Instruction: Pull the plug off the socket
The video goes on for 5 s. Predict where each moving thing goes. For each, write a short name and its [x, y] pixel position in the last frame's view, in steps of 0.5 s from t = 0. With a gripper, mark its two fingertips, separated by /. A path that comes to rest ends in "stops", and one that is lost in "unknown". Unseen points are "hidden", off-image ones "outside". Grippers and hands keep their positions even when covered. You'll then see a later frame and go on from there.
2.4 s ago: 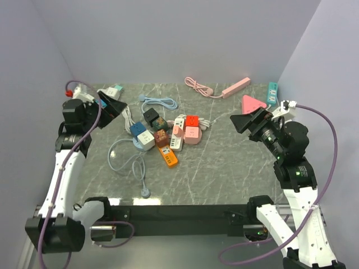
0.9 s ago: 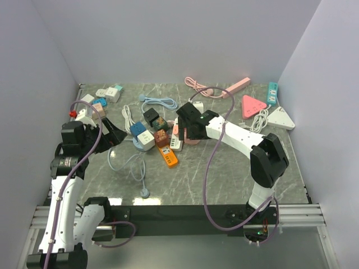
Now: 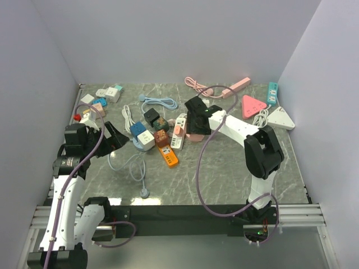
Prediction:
pink cube adapter: [195, 132] [211, 135] [211, 135] [220, 124] [221, 121] [214, 136] [210, 141] [208, 142] [206, 142] [220, 130] [243, 112]
red cube adapter: hidden hidden hidden hidden [218, 114] [212, 126] [208, 129] [205, 130] [203, 130] [193, 137] [194, 140]
round pink socket: [195, 134] [210, 138] [211, 138] [218, 133] [219, 130] [211, 143] [207, 145] [203, 146] [200, 146] [186, 150] [187, 153]
white power strip: [179, 133] [193, 131] [194, 131] [195, 136] [178, 143] hidden hidden [177, 141] [176, 141] [176, 138] [177, 137]
small salmon plug: [178, 131] [194, 129] [195, 129] [190, 130] [176, 132] hidden hidden hidden hidden hidden hidden
black cube adapter: [151, 116] [161, 115] [162, 115] [164, 117] [164, 118] hidden hidden hidden hidden [164, 118] [164, 118]
dark green cube adapter: [160, 124] [173, 120] [174, 120] [175, 124] [175, 124] hidden hidden hidden hidden hidden [175, 124]
robot's left gripper: [112, 146]/[128, 138] [122, 144]/[135, 137] [135, 144]/[148, 139] [145, 144]/[159, 139] [164, 142]/[176, 134] [188, 152]/[200, 140] [190, 148]/[200, 137] [191, 146]/[198, 138] [191, 143]/[195, 140] [179, 146]/[183, 143] [180, 147]/[184, 145]
robot's right gripper: [192, 133]/[204, 134] [207, 137]/[221, 139] [208, 133]/[220, 134] [215, 124]/[229, 126] [215, 118]/[229, 119] [207, 134]/[220, 136] [207, 133]/[219, 138] [204, 135]/[216, 140] [202, 136]/[213, 141] [220, 121]/[230, 128] [245, 103]/[254, 112]

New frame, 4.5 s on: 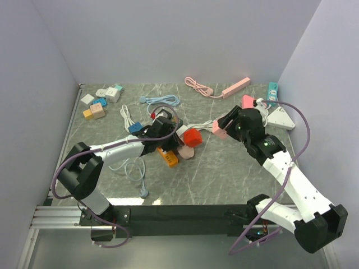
pink cube adapter: [221, 129] [245, 111] [226, 100] [227, 114] [205, 121] [184, 127] [178, 130] [176, 129] hidden [103, 108] [102, 112]
red cube adapter: [192, 137] [195, 141] [202, 147] [200, 149] stops
round pink socket: [185, 150] [187, 153] [193, 159] stops
beige cube adapter: [97, 110] [97, 110] [97, 110] [97, 110] [97, 110] [97, 110] [97, 110] [97, 110] hidden [89, 114] hidden
robot's left gripper: [178, 146]/[183, 143] [180, 148]/[184, 146] [187, 153]/[192, 151] [178, 153]/[191, 148] [160, 139]/[176, 134] [164, 135]/[180, 138] [168, 133]/[183, 138] [164, 133]/[176, 137] [117, 119]/[128, 115] [99, 111]/[108, 106] [96, 117]/[107, 109]
robot's right gripper: [220, 120]/[230, 128] [246, 102]/[255, 112] [223, 92]/[233, 99] [225, 105]/[236, 111] [199, 113]/[209, 117] [173, 123]/[180, 129] [168, 124]/[174, 131] [168, 117]/[177, 128] [197, 100]/[208, 111] [198, 125]/[216, 130] [196, 141]/[215, 146]

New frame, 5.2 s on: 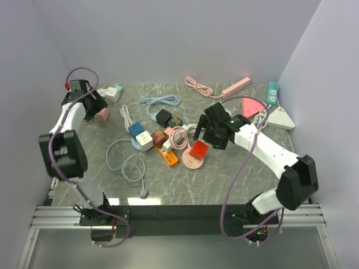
red cube adapter: [199, 150] [197, 151] [198, 150] [202, 144] [204, 139] [207, 136] [221, 131] [229, 130] [216, 138] [197, 148] [191, 153]
round pink socket: [192, 159] [192, 159] [192, 160] [193, 156] [195, 151] [195, 147] [202, 154] [207, 162] stops
robot's left gripper: [94, 117]/[106, 107] [123, 129]/[136, 121] [156, 147]/[170, 146] [179, 146]/[194, 148] [183, 145]/[198, 148] [193, 149]/[198, 149] [196, 158]/[201, 158] [195, 162]/[210, 163] [187, 142]/[200, 152] [185, 142]/[196, 157] [187, 151]/[194, 165]
robot's right gripper: [195, 140]/[213, 147] [190, 146]/[205, 153] [190, 149]/[202, 155] [197, 139]/[206, 147] [199, 134]/[207, 142] [201, 132]/[208, 140] [223, 121]/[229, 131] [227, 126]/[235, 135] [207, 136]/[215, 142] [189, 149]/[197, 153] [184, 152]/[190, 156]

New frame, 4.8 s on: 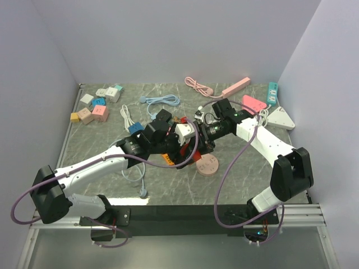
red cube adapter: [191, 152] [191, 153] hidden hidden [98, 103] [101, 105] [102, 105] hidden [102, 105] hidden hidden
round pink socket: [207, 164] [207, 164] [207, 164] [207, 164] [207, 164] [207, 164] [206, 162] [228, 121] [243, 101] [251, 98] [256, 100]
robot's left gripper: [185, 144]/[194, 161] [187, 153]/[193, 165] [166, 147]/[173, 157] [109, 102]/[120, 99] [96, 108]/[104, 102] [90, 101]/[103, 90] [104, 102]/[115, 91] [115, 103]/[126, 95] [118, 107]/[128, 99] [123, 114]/[133, 105] [126, 120]/[136, 111]
robot's right gripper: [185, 152]/[192, 156] [184, 153]/[190, 157] [201, 123]/[210, 134] [205, 124]/[217, 134] [202, 136]/[220, 140] [201, 143]/[216, 145] [210, 148]/[210, 148] [245, 113]/[246, 114] [261, 97]/[261, 99] [265, 82]/[267, 97] [212, 97]/[224, 108]

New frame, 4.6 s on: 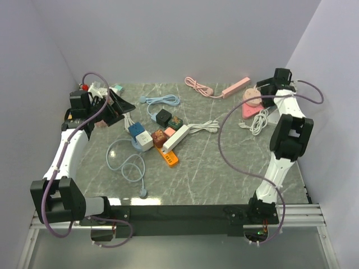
round pink socket: [252, 98] [257, 101] [260, 103] stops
white power strip: [176, 138] [176, 138] [176, 138] [176, 139] [179, 141] [187, 148] [189, 147] [189, 147] [187, 150] stops
small salmon plug: [169, 132] [169, 132] [169, 132] [170, 133] [171, 136] [178, 147] [181, 144] [182, 143] [179, 146] stops
robot's left gripper: [124, 116]/[134, 107] [127, 123]/[136, 114] [127, 126]/[136, 117] [127, 129]/[137, 120] [127, 131]/[137, 123] [142, 136]/[152, 128] [172, 143]/[183, 136] [170, 148]/[180, 138] [176, 146]/[181, 139] [178, 145]/[180, 141] [178, 146]/[180, 143]
robot's right gripper: [257, 87]/[260, 102] [197, 109]/[211, 118] [176, 137]/[190, 143] [168, 139]/[181, 145] [173, 145]/[181, 148] [184, 151]/[191, 153] [189, 145]/[194, 148] [189, 145]/[194, 147] [186, 149]/[191, 151] [184, 149]/[190, 151] [182, 156]/[186, 157]

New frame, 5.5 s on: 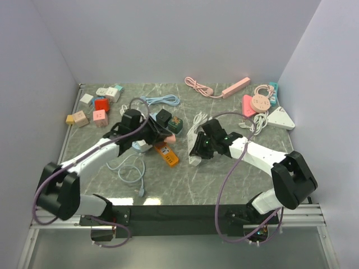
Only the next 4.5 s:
white power strip: [194, 149] [216, 141] [231, 105] [234, 108] stops
small salmon plug: [170, 138] [118, 109] [96, 109] [90, 108] hidden hidden hidden [91, 108] stops
orange power strip: [166, 152] [166, 152] [166, 152] [166, 152] [166, 152] [166, 152] [165, 152] [174, 161] [177, 163] [177, 163]
brown cube adapter: [158, 138] [158, 138] [158, 138] [158, 138] [158, 138] [158, 138] hidden [171, 146] [171, 148] [171, 149]
robot's left gripper: [168, 138]/[171, 134] [116, 109]/[118, 105] [93, 109]/[95, 105] [87, 115]/[94, 101] [92, 112]/[101, 98] [111, 126]/[121, 115] [117, 137]/[128, 127] [144, 145]/[159, 141] [156, 148]/[173, 148] [162, 141]/[177, 147]
robot's right gripper: [191, 154]/[197, 156] [212, 144]/[217, 147] [226, 108]/[231, 111] [226, 102]/[238, 109] [188, 119]/[204, 120] [165, 167]/[179, 160] [163, 156]/[171, 151] [174, 165]/[182, 161] [177, 166]/[186, 162] [183, 173]/[199, 167]

